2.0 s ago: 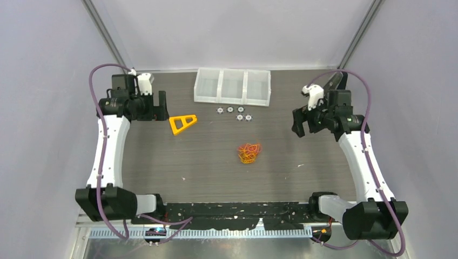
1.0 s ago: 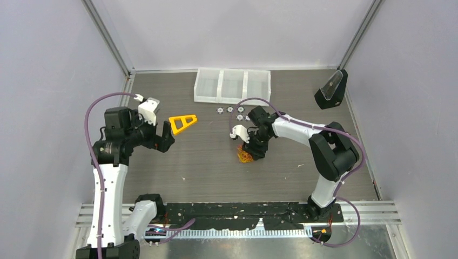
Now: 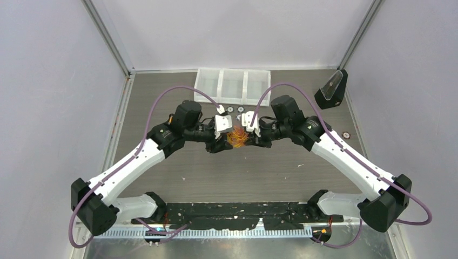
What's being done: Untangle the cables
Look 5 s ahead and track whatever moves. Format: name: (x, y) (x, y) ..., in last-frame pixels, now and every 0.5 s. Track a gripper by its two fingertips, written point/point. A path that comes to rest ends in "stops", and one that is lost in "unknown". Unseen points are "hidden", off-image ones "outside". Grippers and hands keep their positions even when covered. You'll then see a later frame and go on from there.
yellow cable: (238, 138) (236, 132) (221, 144) (220, 152) (230, 150) (234, 143) (255, 149) (259, 150) (241, 154) (249, 153) (246, 150)
orange cable: (239, 136) (258, 130) (278, 136) (266, 137) (248, 129) (250, 122) (293, 135) (280, 135) (249, 134) (257, 133) (257, 132)
short pink cable: (239, 136) (257, 130) (273, 139) (262, 140) (247, 130) (229, 124) (268, 145) (274, 145) (249, 148) (255, 145) (226, 144)
long pink cable: (239, 136) (254, 130) (272, 138) (261, 140) (245, 133) (228, 126) (273, 144) (275, 146) (249, 149) (255, 145) (246, 137)
robot's left gripper: (231, 137)/(233, 147) (193, 132)/(193, 133) (165, 138)/(166, 138) (185, 131)/(194, 151) (238, 128)/(239, 133) (192, 112)/(192, 113) (154, 116)/(155, 117) (188, 116)/(197, 134) (239, 128)/(241, 135) (212, 116)/(219, 134) (254, 130)/(255, 135)
robot's right gripper: (245, 143)/(245, 142) (272, 134)/(273, 132) (302, 140)/(303, 139) (275, 134)/(276, 133) (255, 129)/(255, 128) (290, 124)/(290, 123) (317, 132)/(317, 131) (283, 128)/(284, 127) (256, 124)/(256, 123) (276, 122)/(276, 121) (262, 126)/(263, 125)

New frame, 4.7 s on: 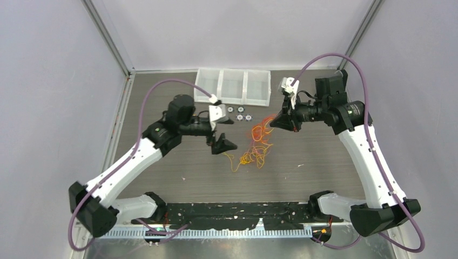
yellow cable: (253, 152) (240, 148) (232, 145) (232, 145) (231, 144) (232, 143) (233, 146) stops
orange cable: (260, 133) (254, 130) (261, 129) (276, 132) (281, 133) (283, 135) (273, 141) (265, 142) stops
short pink cable: (258, 143) (196, 145) (157, 147) (157, 147) (157, 147) (157, 147) (157, 147) (157, 147) (157, 147) (164, 121) (187, 77)
long pink cable: (258, 143) (234, 131) (212, 122) (196, 122) (187, 119) (190, 116) (202, 125) (212, 136) (215, 141) stops
robot's left gripper: (233, 123)/(237, 146) (244, 131)/(244, 131) (192, 120)/(193, 121) (147, 113)/(148, 114) (134, 106)/(135, 107) (133, 99)/(134, 99) (183, 103)/(184, 104) (155, 123)/(171, 131) (147, 140)/(160, 145) (159, 144)/(159, 145) (183, 59)/(184, 60)
robot's right gripper: (270, 124)/(271, 123) (268, 125)/(268, 124) (309, 128)/(310, 128) (337, 135)/(337, 135) (349, 140)/(350, 139) (354, 138)/(355, 137) (322, 138)/(323, 137) (316, 152)/(325, 139) (304, 144)/(314, 131) (304, 143)/(314, 131) (302, 137)/(313, 125)

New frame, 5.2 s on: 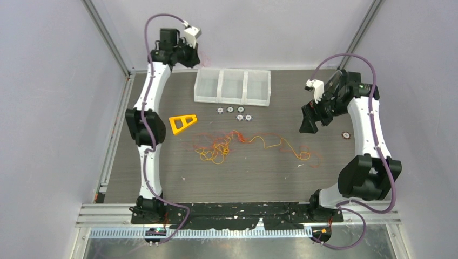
yellow cable: (235, 148) (235, 148) (235, 148) (235, 148) (235, 148) (235, 148) (233, 148) (216, 136) (206, 129) (217, 133) (226, 139)
orange cable: (263, 142) (263, 142) (263, 142) (263, 142) (263, 142) (263, 142) (257, 140) (226, 130) (215, 126) (222, 130) (229, 142)
short pink cable: (202, 60) (207, 88) (208, 89) (208, 89) (208, 89) (208, 89) (208, 89) (208, 89) (208, 89) hidden (208, 89)
long pink cable: (215, 141) (215, 141) (215, 141) (215, 141) (215, 141) (215, 141) (215, 140) (208, 111) (211, 114) (223, 122) (227, 134)
robot's left gripper: (200, 61)/(201, 61) (195, 75)/(208, 86) (205, 118)/(210, 124) (220, 122)/(224, 125) (223, 135)/(226, 136) (222, 137)/(225, 140) (220, 132)/(220, 132) (202, 86)/(202, 86) (205, 80)/(205, 80) (225, 85)/(225, 86) (215, 44)/(215, 45)
robot's right gripper: (300, 131)/(311, 120) (278, 132)/(287, 120) (254, 142)/(261, 130) (257, 145)/(264, 134) (260, 145)/(267, 136) (261, 145)/(268, 136) (266, 142)/(269, 138) (271, 142)/(271, 142) (250, 113)/(259, 99) (210, 97)/(215, 82) (223, 123)/(223, 122)

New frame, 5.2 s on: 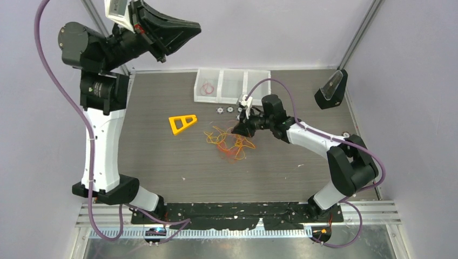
yellow cable: (230, 141) (230, 141) (230, 142) (230, 142) (230, 142) (232, 142) (237, 143) (241, 145) stops
orange cable: (232, 146) (235, 144) (234, 143) (235, 142) (235, 142) (237, 144) (244, 150) (248, 157) (254, 156) stops
long pink cable: (228, 139) (231, 138) (232, 137) (233, 137) (232, 137) (226, 114) (209, 61) (176, 57) (199, 40) (210, 38) (208, 36)
robot's left gripper: (201, 26)/(201, 27) (207, 95)/(213, 113) (224, 112)/(224, 129) (219, 122)/(219, 134) (221, 132)/(221, 132) (222, 89)/(222, 90) (183, 15)/(184, 17) outside outside outside outside
robot's right gripper: (232, 131)/(232, 130) (232, 124)/(232, 124) (228, 125)/(228, 125) (227, 125)/(227, 125) (227, 121)/(227, 120) (239, 119)/(240, 118) (249, 137)/(249, 136) (258, 154)/(262, 145) (251, 138)/(259, 123) (251, 115)/(262, 104) (208, 47)/(220, 35)

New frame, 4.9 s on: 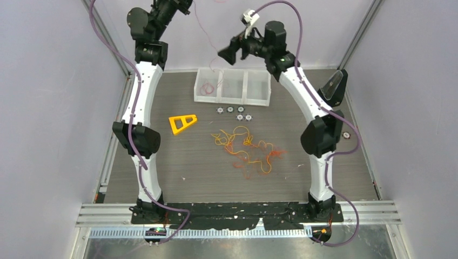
long pink cable: (209, 37) (206, 34) (207, 32) (205, 34) (201, 39) (203, 62) (208, 81) (208, 86) stops
robot's left gripper: outside outside outside outside (188, 9)/(188, 9) (194, 39)/(195, 39) (204, 67)/(204, 67) (210, 79)/(210, 79) (210, 81)/(218, 77) (202, 55)/(218, 57) (207, 74)/(220, 80)
robot's right gripper: (217, 55)/(229, 42) (206, 53)/(208, 52) (200, 35)/(201, 35) (197, 35)/(197, 34) (193, 52)/(193, 52) (195, 65)/(199, 61) (205, 84)/(216, 76) (215, 72)/(227, 64) (224, 80)/(236, 73) (228, 81)/(240, 73) (234, 84)/(247, 77)

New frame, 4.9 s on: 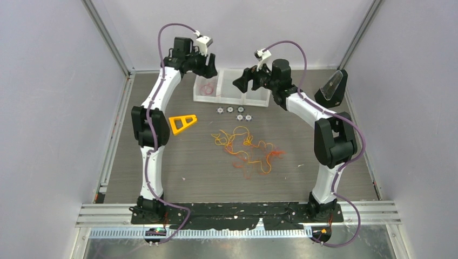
yellow cable: (241, 145) (241, 145) (241, 145) (241, 145) (241, 145) (241, 145) (241, 145) (241, 145) (241, 145) (240, 143) (236, 130)
robot's left gripper: (207, 68)/(217, 73) (209, 76)/(215, 83) (216, 88)/(218, 98) (216, 90)/(218, 98) (219, 94)/(219, 95) (210, 83)/(211, 84) (211, 76)/(214, 82) (202, 75)/(211, 89) (239, 129)/(246, 137) (241, 136)/(241, 137) (247, 98)/(247, 98)
robot's right gripper: (233, 83)/(245, 76) (236, 87)/(248, 80) (240, 91)/(251, 84) (243, 92)/(254, 85) (244, 93)/(255, 85) (244, 93)/(256, 86) (245, 94)/(256, 86) (253, 114)/(262, 104) (267, 156)/(276, 147) (269, 155)/(278, 144) (244, 122)/(254, 105)

